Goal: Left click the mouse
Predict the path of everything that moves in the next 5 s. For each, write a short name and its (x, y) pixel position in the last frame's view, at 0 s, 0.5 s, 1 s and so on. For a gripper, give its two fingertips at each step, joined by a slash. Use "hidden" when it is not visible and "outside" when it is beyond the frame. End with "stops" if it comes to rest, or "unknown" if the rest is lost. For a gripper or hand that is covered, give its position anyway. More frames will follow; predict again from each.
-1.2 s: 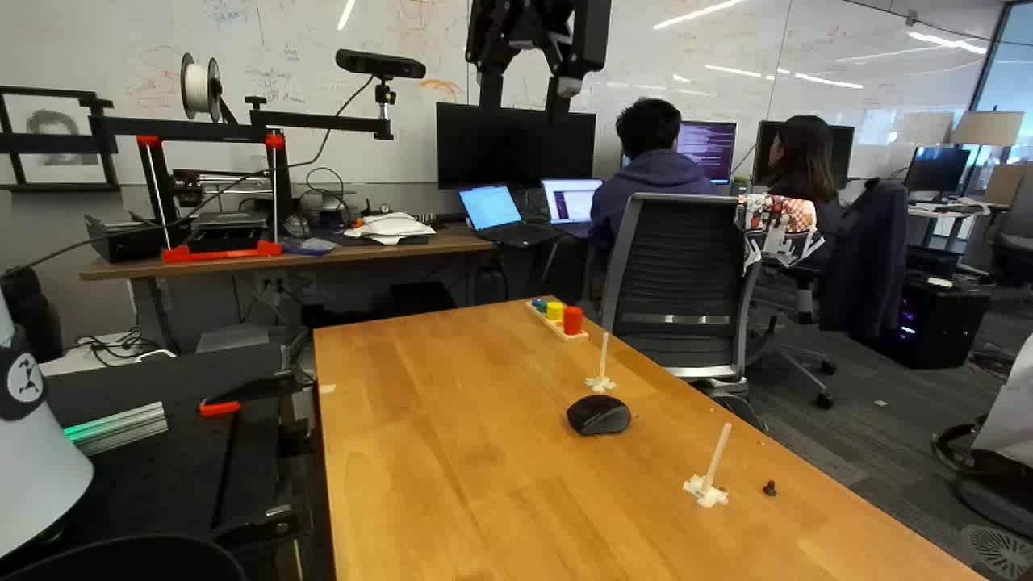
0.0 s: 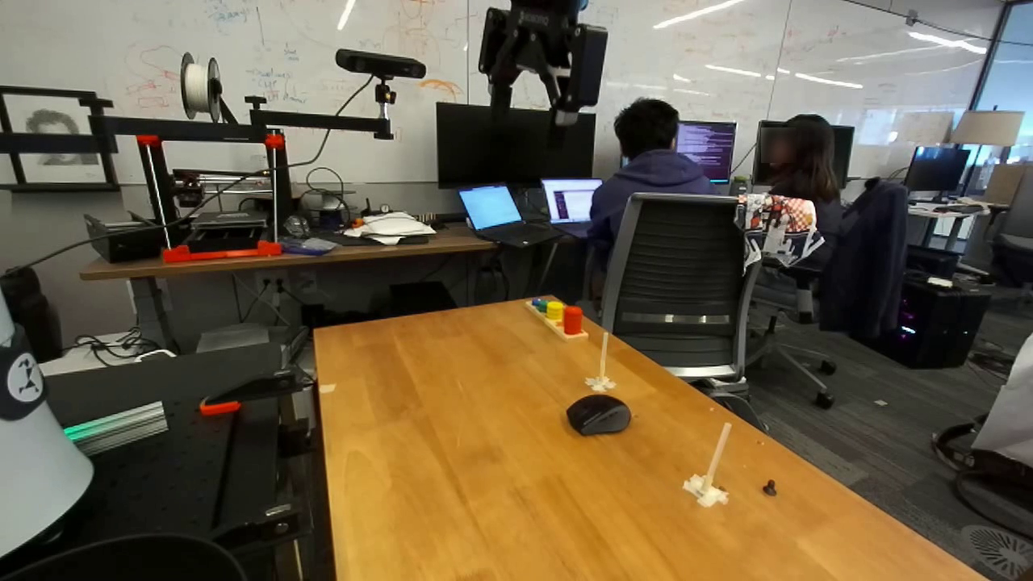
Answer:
gripper: (551, 152)/(500, 128) (585, 220)/(537, 194) (600, 274)/(556, 250) (599, 325)/(569, 309) (584, 352)/(581, 350) (584, 378)/(584, 378) (592, 396)/(592, 396) (597, 410)/(597, 410) (599, 409)/(599, 409) (596, 383)/(596, 383) (603, 317)/(603, 317)

